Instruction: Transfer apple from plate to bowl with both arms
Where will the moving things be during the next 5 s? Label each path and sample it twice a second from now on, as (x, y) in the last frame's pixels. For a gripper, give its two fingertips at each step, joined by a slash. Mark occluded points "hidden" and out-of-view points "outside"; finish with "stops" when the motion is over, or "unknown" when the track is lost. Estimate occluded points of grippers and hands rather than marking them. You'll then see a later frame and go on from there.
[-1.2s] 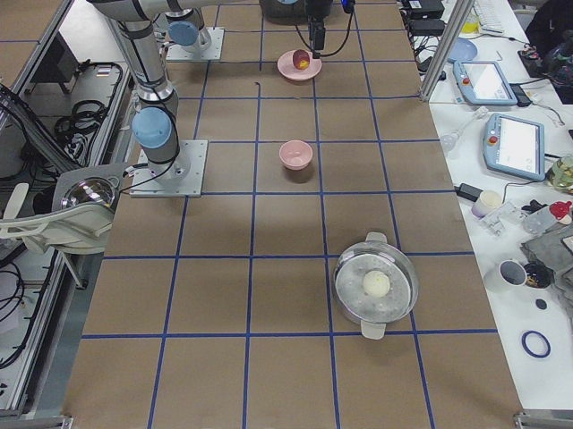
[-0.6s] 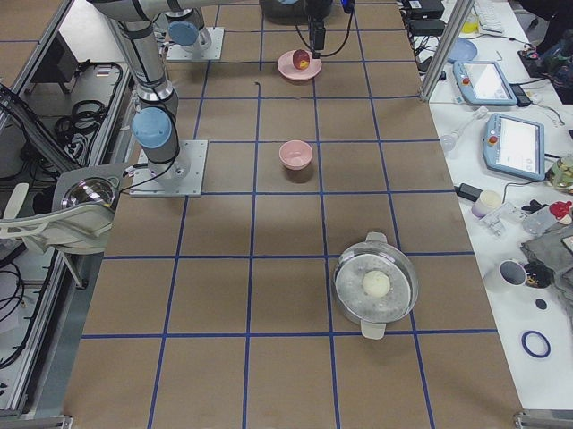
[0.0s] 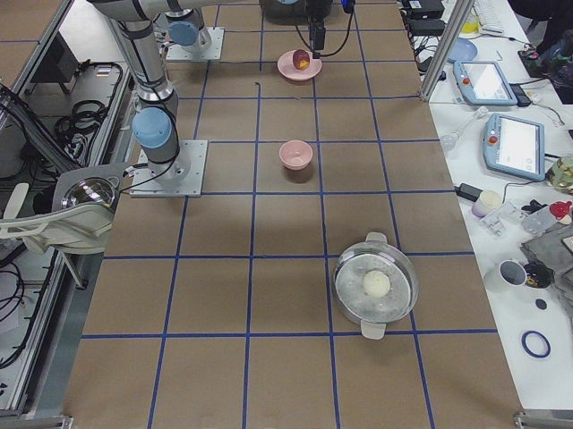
red-yellow apple: (301, 60) (301, 60) (301, 60) (301, 60) (301, 60) (301, 60) (302, 59) (305, 54) (302, 62) (299, 70) (297, 76)
left gripper: outside outside outside outside outside (303, 62)/(302, 55) (303, 62)/(302, 56) (305, 57)/(304, 50) (302, 65)/(301, 59) (298, 74)/(297, 67) (296, 81)/(295, 73)
right gripper: (317, 58)/(317, 52) (317, 58)/(317, 52) (317, 58)/(317, 52) (317, 59)/(317, 52) (317, 60)/(317, 53) (317, 61)/(317, 54) (317, 65)/(317, 58) (316, 76)/(316, 69) (310, 108)/(311, 102) (305, 141)/(305, 135) (300, 166)/(301, 162)

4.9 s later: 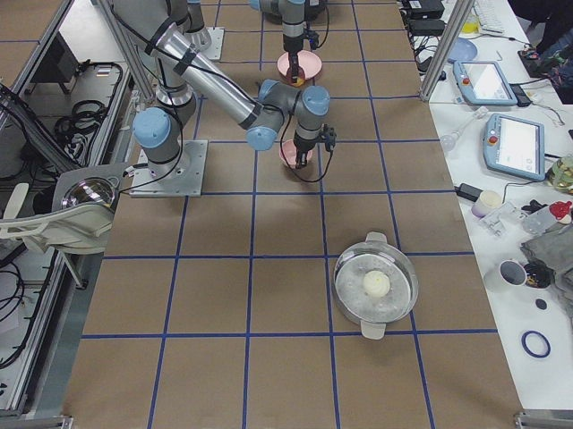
red-yellow apple: (296, 77) (298, 72) (299, 69) hidden hidden hidden hidden (292, 109) stops
pink bowl: (295, 155) (300, 143) (302, 132) (298, 123) (294, 114) stops
left gripper: (295, 81)/(295, 74) (297, 77)/(296, 70) (298, 73)/(297, 66) (298, 71)/(297, 64) (298, 70)/(297, 63) (295, 84)/(295, 77) (293, 99)/(292, 91) (290, 112)/(289, 105) (291, 105)/(290, 98) (292, 97)/(291, 89) (302, 59)/(301, 52)
right gripper: (300, 168)/(301, 164) (303, 157)/(304, 153) (305, 147)/(306, 142) (304, 137)/(306, 132) (304, 127)/(305, 121) (309, 109)/(310, 103) (315, 91)/(316, 85) (321, 74)/(321, 67) stops

